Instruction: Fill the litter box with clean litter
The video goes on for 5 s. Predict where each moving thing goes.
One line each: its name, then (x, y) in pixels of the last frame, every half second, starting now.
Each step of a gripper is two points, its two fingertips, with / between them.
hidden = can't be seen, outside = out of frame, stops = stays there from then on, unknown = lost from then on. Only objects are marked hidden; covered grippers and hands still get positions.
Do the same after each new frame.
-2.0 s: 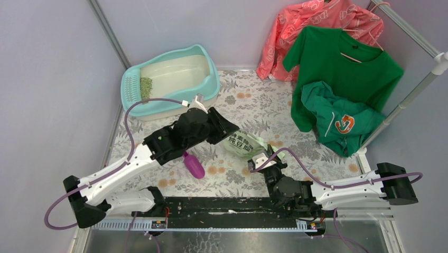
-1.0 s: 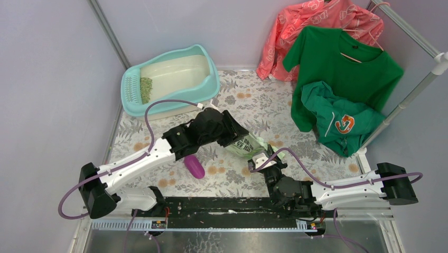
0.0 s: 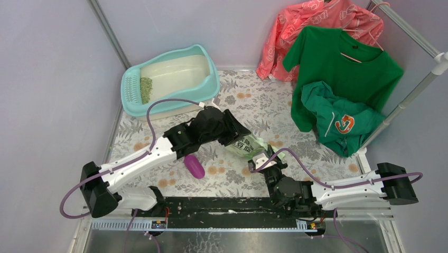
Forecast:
light green litter bag: (248, 145) (248, 145) (247, 145) (244, 160) (245, 172) (244, 168) stops
robot's left gripper: (243, 136)/(249, 131) (248, 133)/(255, 129) (248, 135)/(255, 131) (219, 132)/(226, 128) (210, 142)/(216, 137) (207, 145)/(213, 141) (208, 148)/(214, 143) stops
robot's right gripper: (268, 145)/(268, 145) (268, 145)/(268, 145) (268, 145)/(268, 145) (240, 154)/(254, 142) (230, 180)/(238, 167) (228, 201)/(233, 190) (235, 194)/(241, 185) (233, 196)/(239, 187) (232, 196)/(237, 188) (235, 193)/(240, 186) (239, 187)/(243, 182)

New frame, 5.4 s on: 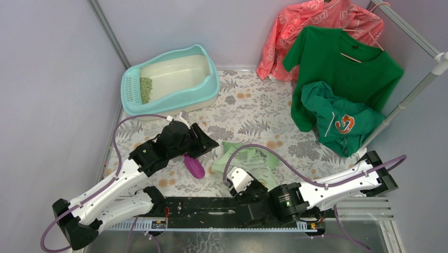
robot's right gripper: (240, 188)/(246, 181) (243, 186)/(248, 179) (233, 190)/(239, 181) (232, 193)/(237, 185) (239, 189)/(244, 183) (236, 198)/(243, 186) (237, 197)/(241, 189) (239, 194)/(244, 187) (240, 192)/(245, 185) (238, 194)/(243, 187) (235, 197)/(241, 186)

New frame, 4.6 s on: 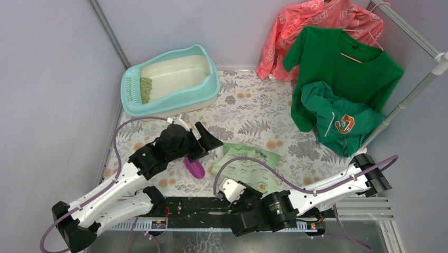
light green litter bag: (246, 168) (246, 168) (246, 168) (246, 168) (246, 158) hidden hidden (255, 143) (254, 142) (255, 138) (266, 123)
robot's left gripper: (209, 152)/(222, 144) (209, 152)/(222, 144) (209, 152)/(222, 144) (208, 152)/(221, 144) (206, 153)/(218, 144) (200, 151)/(213, 143) (198, 152)/(212, 144) (193, 160)/(207, 152) (181, 152)/(196, 142) (177, 140)/(189, 126) (178, 132)/(191, 121)
robot's right gripper: (238, 194)/(242, 187) (235, 196)/(241, 186) (233, 185)/(239, 177) (237, 177)/(237, 177) (232, 140)/(232, 140) (249, 96)/(249, 96) (247, 109)/(247, 109) (237, 131)/(237, 131) (235, 113)/(235, 113) (248, 109)/(248, 109) (262, 86)/(262, 86)

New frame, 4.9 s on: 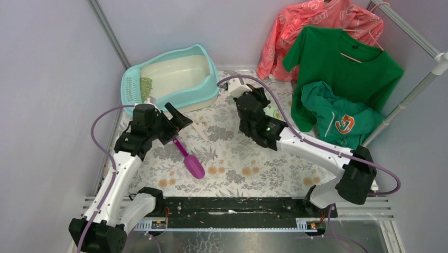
light green litter bag: (267, 120) (258, 140) (254, 142) (253, 142) (252, 141) (252, 141) (252, 141) (252, 141) (250, 140) stops
robot's left gripper: (179, 132)/(191, 121) (178, 140)/(191, 129) (177, 142)/(190, 132) (177, 143)/(190, 132) (177, 143)/(190, 132) (177, 144)/(190, 133) (178, 144)/(191, 133) (177, 144)/(190, 134) (162, 140)/(175, 127) (145, 139)/(154, 123) (147, 143)/(156, 127)
robot's right gripper: (262, 87)/(262, 87) (242, 124)/(245, 122) (240, 135)/(244, 133) (231, 162)/(231, 162) (233, 154)/(233, 154) (237, 149)/(238, 148) (229, 157)/(230, 156) (221, 152)/(222, 152) (209, 150)/(219, 139) (185, 161)/(196, 149) (183, 165)/(194, 154)

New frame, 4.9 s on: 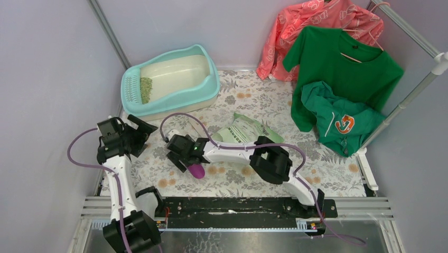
purple plastic scoop: (190, 160) (192, 160) (205, 148) (228, 149) (243, 153) (248, 153) (251, 163) (246, 172) (242, 180) (244, 183) (246, 184)
robot's left gripper: (147, 143)/(156, 127) (149, 142)/(158, 126) (157, 133)/(165, 121) (172, 134)/(180, 127) (175, 140)/(182, 131) (223, 141)/(239, 147) (216, 156)/(225, 168) (224, 167)/(223, 184) (228, 169)/(227, 184) (233, 172)/(233, 178) (232, 175)/(232, 178)
robot's right gripper: (182, 165)/(194, 153) (186, 162)/(195, 153) (184, 143)/(193, 131) (231, 157)/(238, 144) (234, 159)/(243, 147) (243, 152)/(252, 141) (244, 172)/(249, 163) (242, 186)/(243, 178) (239, 186)/(239, 179) (241, 189)/(241, 182) (241, 185)/(242, 177)

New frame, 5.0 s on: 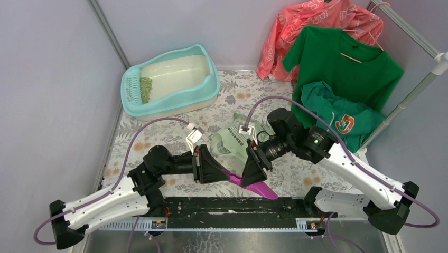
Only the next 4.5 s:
purple plastic scoop: (246, 184) (249, 157) (228, 120) (228, 122) (226, 127) (227, 128) (227, 131) (229, 131) (230, 125) (235, 122)
robot's left gripper: (231, 175)/(231, 177) (236, 153)/(237, 153) (214, 121)/(215, 118) (212, 122)/(213, 119) (211, 129)/(211, 126) (210, 130)/(210, 127) (211, 133)/(211, 129) (212, 135)/(211, 130) (204, 125)/(208, 119) (187, 136)/(196, 137)
robot's right gripper: (242, 184)/(242, 176) (256, 151)/(268, 136) (263, 143)/(279, 132) (256, 140)/(271, 128) (251, 139)/(265, 127) (242, 137)/(255, 124) (241, 135)/(247, 128) (241, 132)/(242, 131) (241, 126)/(243, 124) (250, 125)/(251, 125)

